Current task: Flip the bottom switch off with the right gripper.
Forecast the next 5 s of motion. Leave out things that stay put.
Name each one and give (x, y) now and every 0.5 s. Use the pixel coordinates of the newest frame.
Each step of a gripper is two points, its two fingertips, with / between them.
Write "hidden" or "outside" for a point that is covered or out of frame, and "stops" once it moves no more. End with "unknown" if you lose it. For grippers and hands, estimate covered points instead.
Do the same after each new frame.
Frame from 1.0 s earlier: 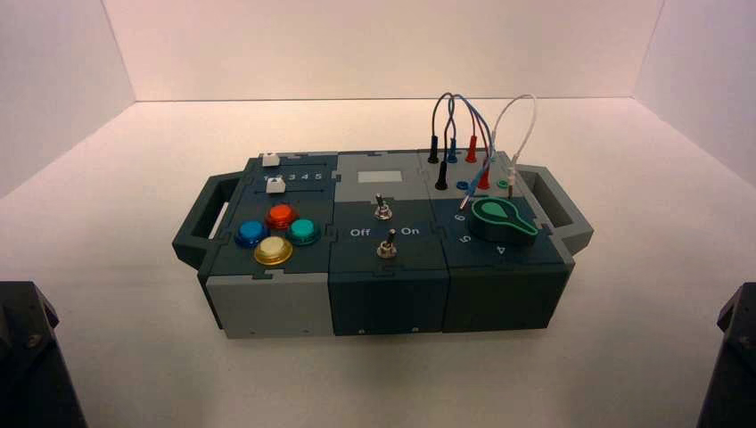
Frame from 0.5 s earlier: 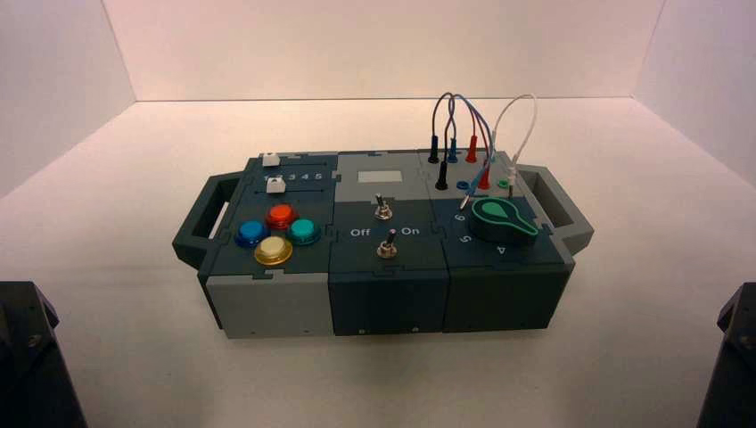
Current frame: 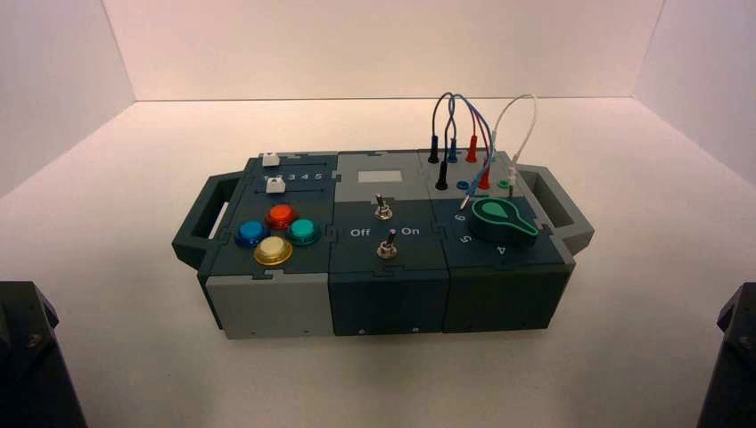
left gripper: outside (131, 86)/(138, 83) (174, 140)/(181, 136) (198, 182)/(204, 179) (218, 214)/(224, 212) (223, 210)/(228, 207) stops
right gripper: outside (578, 1)/(584, 5) (514, 34)/(520, 40) (483, 79)/(490, 84) (451, 125)/(458, 130) (422, 170)/(429, 173) (423, 184)/(430, 187) (424, 208)/(430, 210) (420, 228)/(427, 230) (417, 238)/(424, 240) (406, 244)/(412, 245)

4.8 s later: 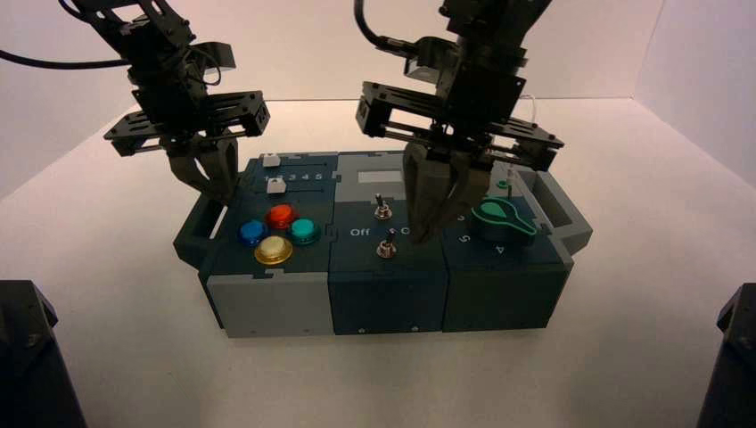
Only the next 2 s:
right gripper: (412, 241)/(419, 242) (396, 248)/(402, 249) (392, 250)/(399, 251) (384, 248)/(391, 249) (375, 245)/(382, 247)

